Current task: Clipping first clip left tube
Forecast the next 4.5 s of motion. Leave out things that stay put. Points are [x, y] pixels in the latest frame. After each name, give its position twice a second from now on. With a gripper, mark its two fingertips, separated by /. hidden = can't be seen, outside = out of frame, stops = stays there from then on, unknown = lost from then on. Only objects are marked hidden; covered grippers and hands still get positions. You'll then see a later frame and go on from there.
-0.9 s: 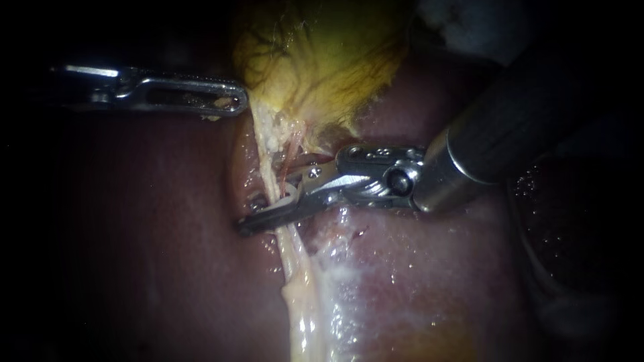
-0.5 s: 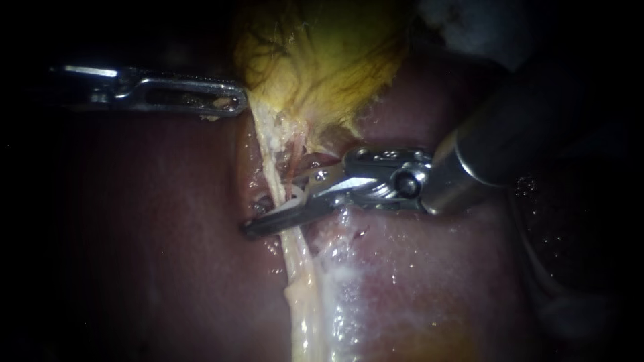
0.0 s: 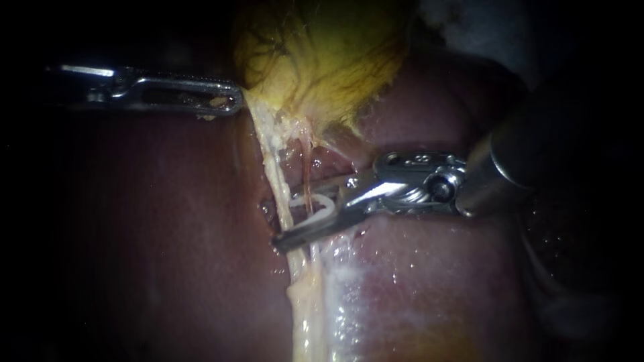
white surgical clip: [312, 212] [340, 216] [351, 232] [347, 245] [335, 242] [325, 233] [311, 234] [299, 249] [293, 261] [288, 264]
right gripper: [286, 201]/[276, 245] [312, 201]/[306, 250] [321, 216]/[324, 272] [316, 228]/[325, 289] [304, 226]/[314, 284] [295, 219]/[306, 272] [281, 220]/[294, 273] [265, 240]/[284, 293] [257, 257]/[275, 301] [254, 264]/[268, 298]

